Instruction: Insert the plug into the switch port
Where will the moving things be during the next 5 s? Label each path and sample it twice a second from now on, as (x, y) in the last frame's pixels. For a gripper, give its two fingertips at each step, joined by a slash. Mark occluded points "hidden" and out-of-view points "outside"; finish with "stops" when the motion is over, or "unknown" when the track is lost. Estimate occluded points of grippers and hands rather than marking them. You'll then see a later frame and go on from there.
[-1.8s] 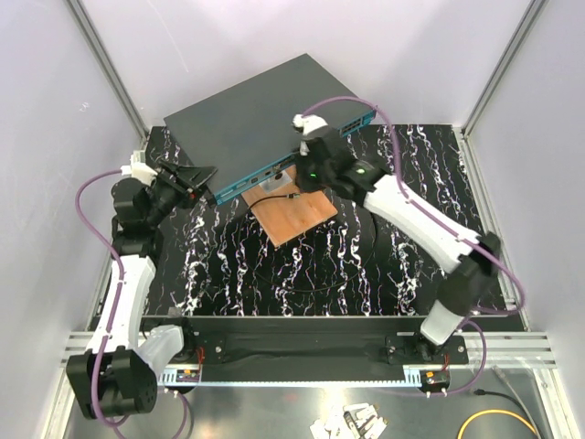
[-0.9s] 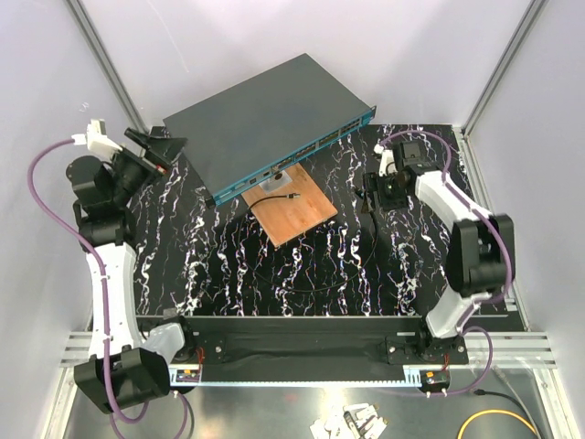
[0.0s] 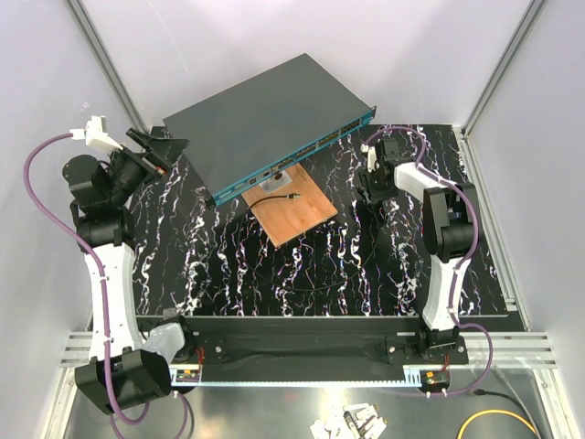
black cable with plugs: (308, 242) (307, 243) (300, 245) (294, 249) (288, 259) (285, 266) (284, 268) (284, 267) (283, 269) (280, 270) (273, 265)
robot's left gripper: (169, 151)/(185, 139) (168, 147)/(185, 137) (182, 143)/(201, 150) (236, 186)/(248, 209) (260, 207)/(270, 233) (265, 212)/(273, 232) (270, 222)/(272, 228) (266, 228)/(267, 230) (269, 239)/(269, 242) (270, 243)/(270, 246) (230, 181)/(249, 202)
robot's right gripper: (368, 203)/(380, 200) (372, 211)/(372, 211) (352, 194)/(352, 194) (327, 212)/(327, 212) (305, 220)/(305, 220) (295, 226)/(295, 226) (294, 226)/(294, 226) (295, 246)/(298, 227) (286, 254)/(288, 236) (282, 248)/(282, 248) (288, 210)/(288, 210)

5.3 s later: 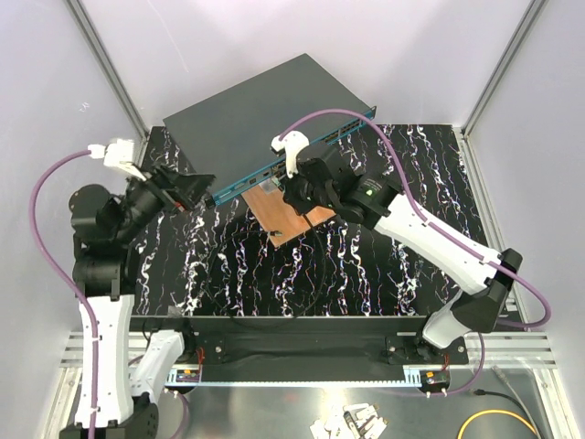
robot's left gripper: (191, 173)/(213, 173) (191, 187)/(207, 171) (197, 178)/(207, 160) (203, 178)/(208, 166) stops
robot's right gripper: (287, 197)/(287, 197) (284, 202)/(284, 202) (288, 199)/(288, 199) (282, 194)/(282, 194) (279, 193)/(279, 193) (278, 191)/(278, 191) (277, 190)/(277, 190) (277, 189)/(277, 189) (276, 187)/(276, 187) (276, 188)/(276, 188) (272, 198)/(294, 183)

